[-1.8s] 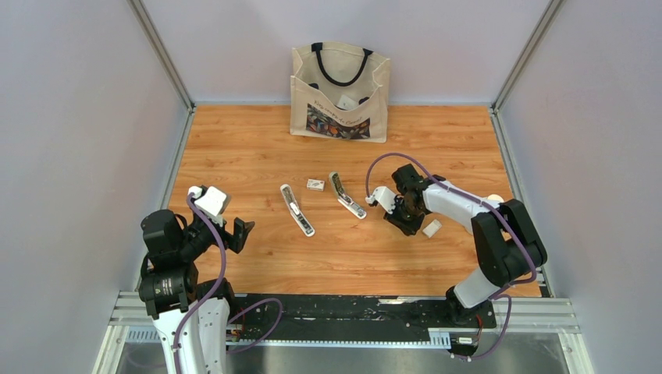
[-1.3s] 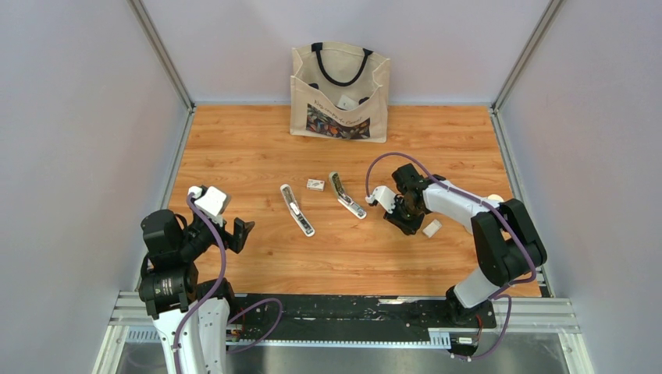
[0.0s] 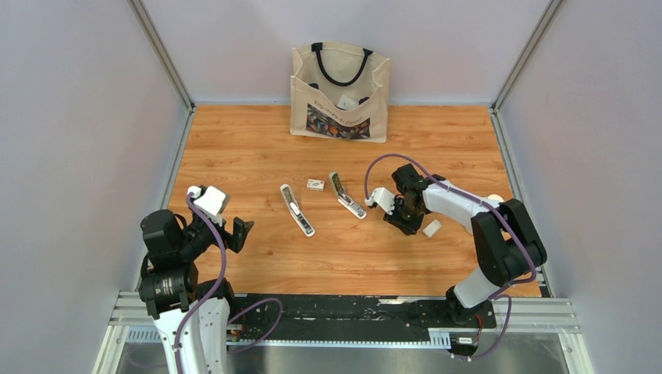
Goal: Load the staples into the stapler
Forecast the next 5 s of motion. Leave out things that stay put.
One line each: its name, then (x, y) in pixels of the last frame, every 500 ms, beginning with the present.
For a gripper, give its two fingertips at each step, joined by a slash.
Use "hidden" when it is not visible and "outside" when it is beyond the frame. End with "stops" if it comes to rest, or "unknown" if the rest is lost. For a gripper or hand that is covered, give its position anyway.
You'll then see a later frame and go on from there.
robot's right gripper: (406, 233)/(407, 228) (406, 232)/(407, 230) (405, 231)/(405, 229) (409, 228)/(410, 223) (416, 228)/(417, 220) (416, 233)/(417, 225) (411, 231)/(413, 222) (407, 224)/(409, 215) (398, 226)/(400, 217) (398, 210)/(404, 202) (397, 221)/(404, 216)

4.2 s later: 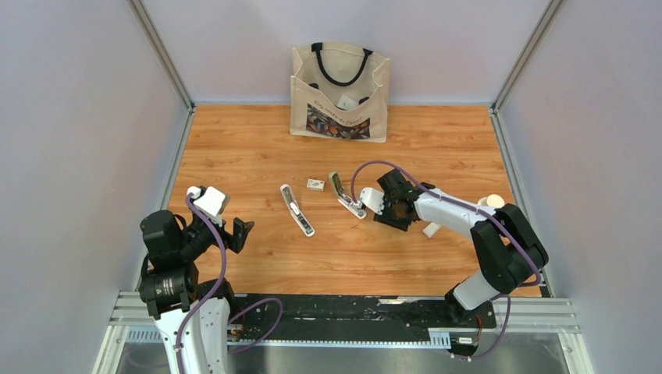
small grey staple strip: hidden hidden (407, 228) (406, 229) (404, 230) (400, 233) (393, 235) (393, 236) (393, 236) (393, 236) hidden
robot's right gripper: (399, 225)/(401, 215) (398, 216)/(405, 210) (399, 224)/(406, 220) (400, 227)/(406, 224) (401, 227)/(405, 225) (396, 230)/(399, 228) (389, 233)/(391, 230) (385, 233)/(389, 227) (387, 234)/(391, 228) stops

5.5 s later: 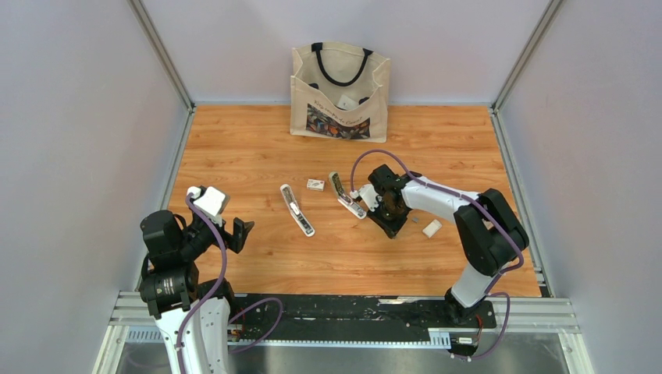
robot's right gripper: (391, 236)/(393, 233) (389, 232)/(391, 230) (358, 202)/(360, 200) (312, 211)/(314, 209) (302, 220)/(304, 218) stops

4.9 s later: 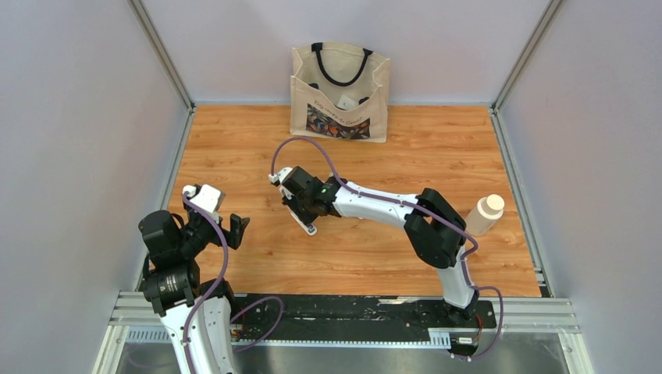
robot's left gripper: (219, 203)/(248, 217) (219, 203)/(248, 217) (219, 203)/(248, 217) (219, 203)/(248, 217) (219, 203)/(248, 217) (219, 203)/(248, 217) (219, 203)/(248, 217) (219, 203)/(248, 217) (223, 189)/(249, 202) (242, 176)/(263, 187) (256, 175)/(274, 183)
robot's right gripper: (302, 218)/(304, 216) (303, 220)/(305, 218) (305, 219)/(306, 217) (304, 219)/(306, 217) (305, 219)/(306, 217) (306, 219)/(307, 217) (305, 220)/(309, 217) (307, 212)/(312, 206) (317, 223)/(323, 215) (309, 228)/(315, 220) (310, 226)/(313, 222)

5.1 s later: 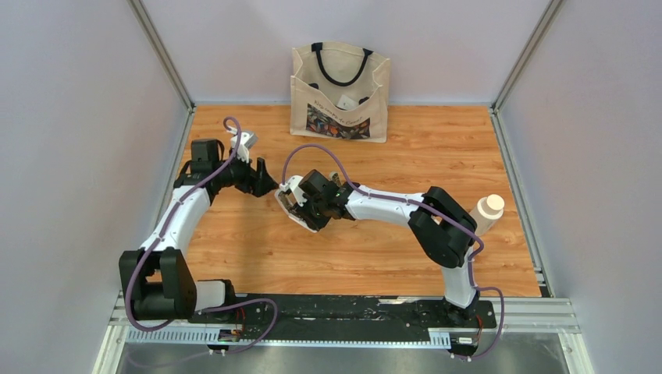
robot's left gripper: (261, 176)/(278, 185) (273, 184)/(281, 188) (278, 188)/(282, 190) (284, 190)/(286, 191) (289, 194)/(292, 195) (282, 189)/(289, 192) (274, 188)/(282, 191) (272, 187)/(281, 190) (276, 161)/(285, 166) (322, 148)/(329, 153) (330, 153)/(338, 157)
robot's right gripper: (310, 225)/(313, 222) (310, 225)/(313, 222) (310, 225)/(313, 221) (311, 224)/(313, 221) (311, 224)/(313, 221) (311, 223)/(314, 220) (312, 223)/(315, 218) (314, 221)/(318, 215) (335, 200)/(340, 193) (354, 200)/(361, 192) (356, 209)/(361, 204)

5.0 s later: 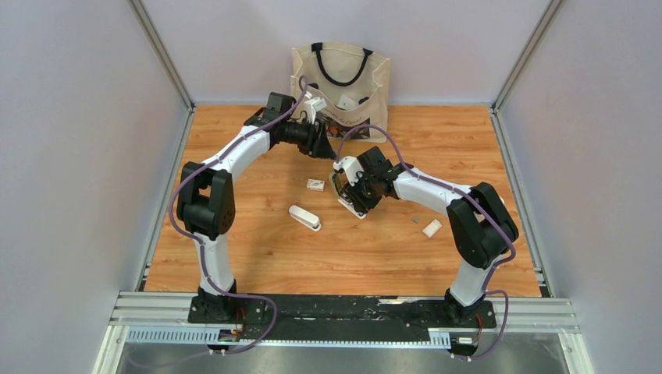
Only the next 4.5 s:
robot's left gripper: (330, 153)/(338, 157) (328, 165)/(335, 168) (327, 170)/(335, 172) (330, 172)/(336, 175) (334, 177)/(339, 179) (339, 180)/(343, 182) (339, 181)/(344, 184) (339, 186)/(345, 189) (312, 172)/(317, 177) (290, 179)/(296, 183)

